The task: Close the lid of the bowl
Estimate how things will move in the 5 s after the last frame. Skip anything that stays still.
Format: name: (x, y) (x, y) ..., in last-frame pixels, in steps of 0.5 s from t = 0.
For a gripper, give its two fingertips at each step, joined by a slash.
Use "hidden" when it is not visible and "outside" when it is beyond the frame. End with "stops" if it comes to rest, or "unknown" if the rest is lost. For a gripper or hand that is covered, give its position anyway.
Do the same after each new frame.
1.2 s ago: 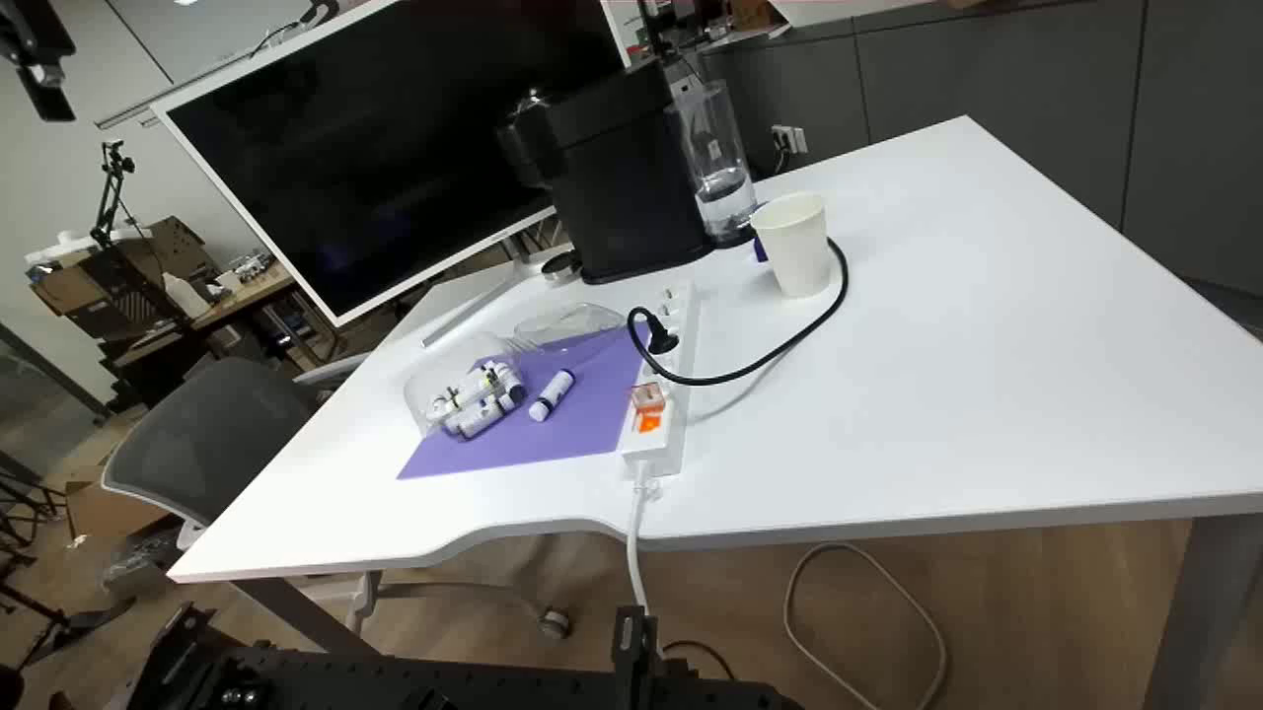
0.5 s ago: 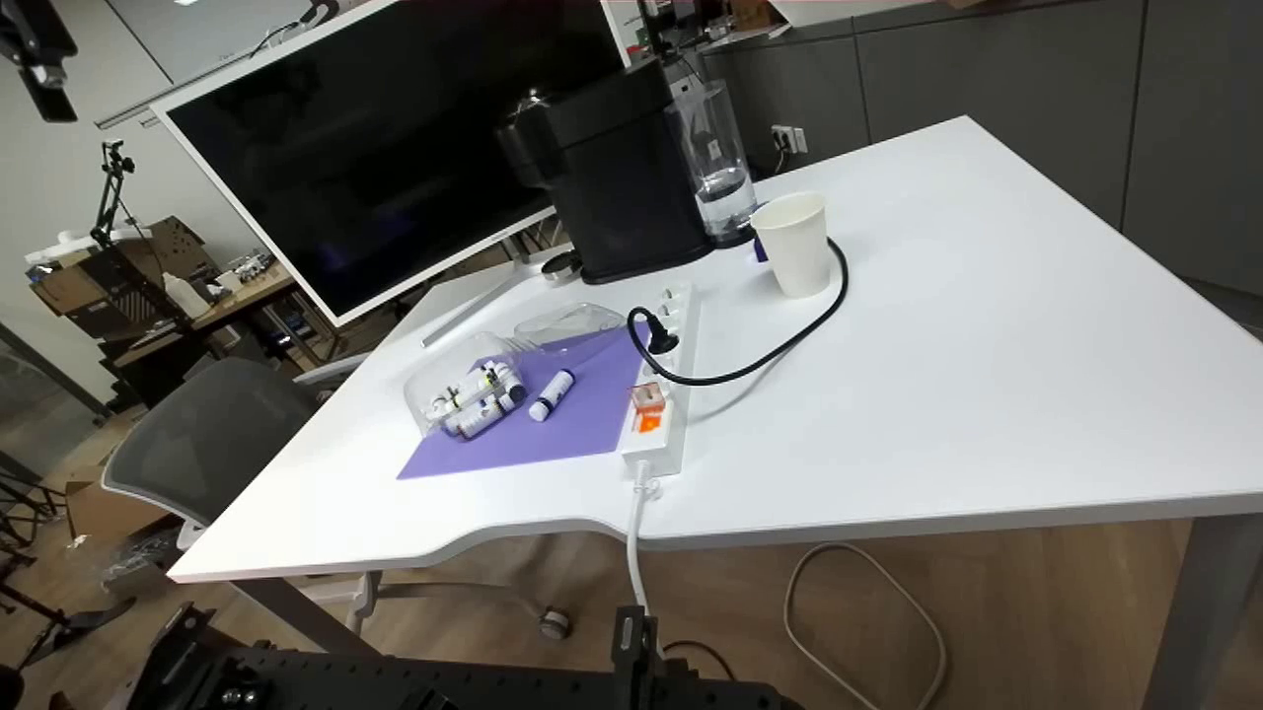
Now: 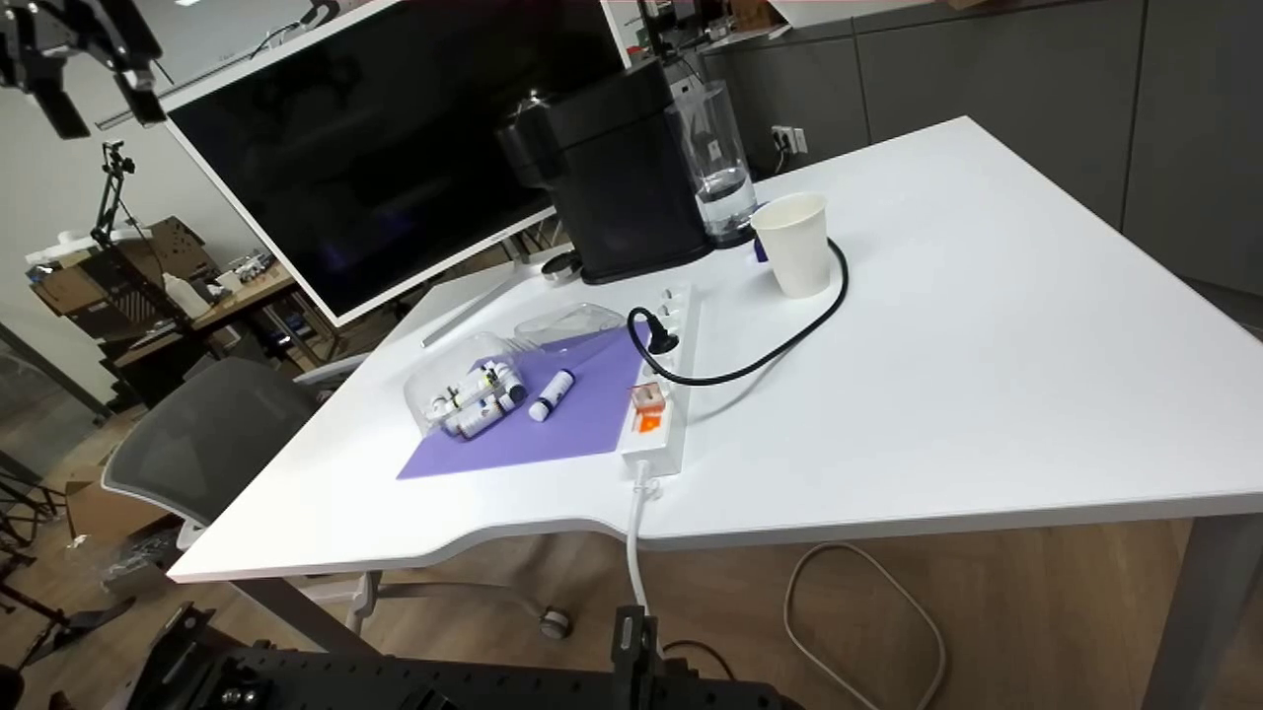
gripper: (153, 121)/(80, 135) (350, 174)/(299, 174) (433, 260)/(396, 241) (436, 260)/(399, 240) (497, 311)/(468, 275) (558, 359)/(532, 315) (601, 359)/(571, 318) (598, 354)/(570, 311) (601, 351)/(575, 307) (607, 354)/(580, 313) (596, 353)/(566, 313)

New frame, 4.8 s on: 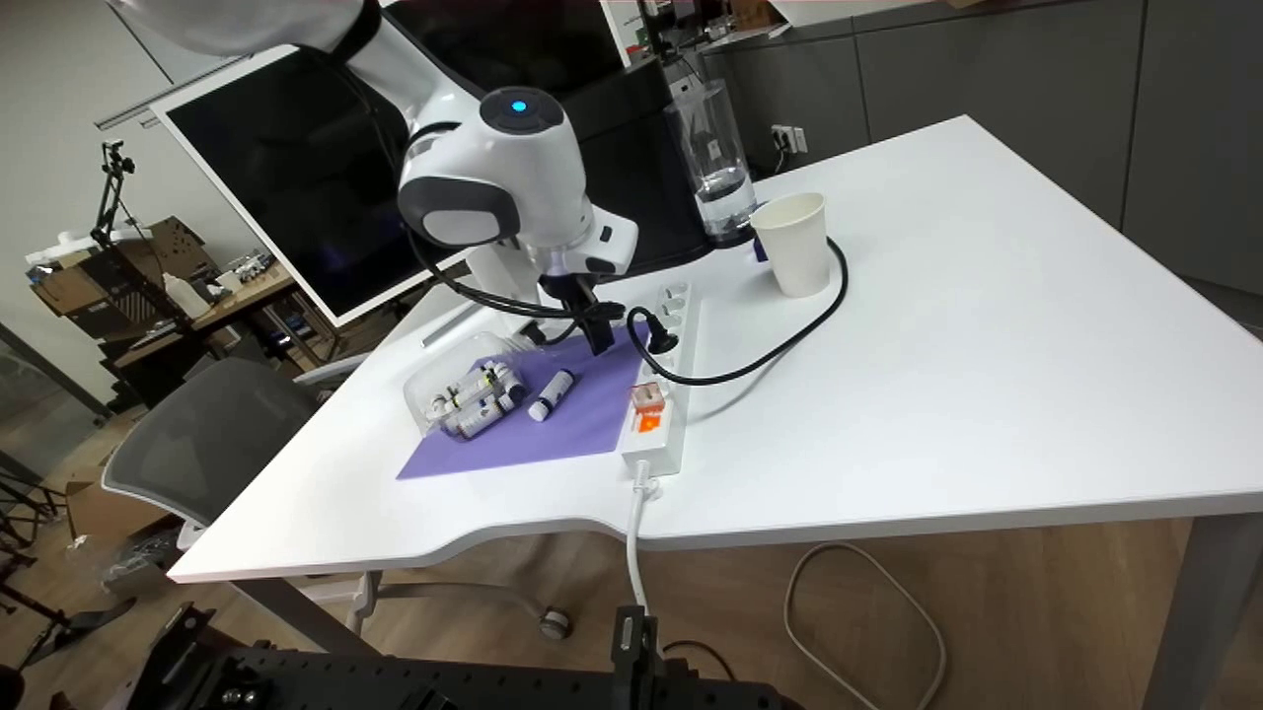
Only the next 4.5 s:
clear plastic lid: (568, 327) (564, 324) (553, 315) (536, 306) (519, 302) (506, 302) (490, 305) (475, 320) (466, 350) (460, 371)
gripper: (601, 353)/(573, 312) (589, 349)/(554, 310) (581, 332)/(533, 301) (562, 316)/(504, 301) (544, 296)/(481, 295) (521, 289)/(457, 300) (494, 285)/(432, 305) (463, 304)/(399, 323) (436, 328)/(364, 339) (453, 317)/(385, 329)

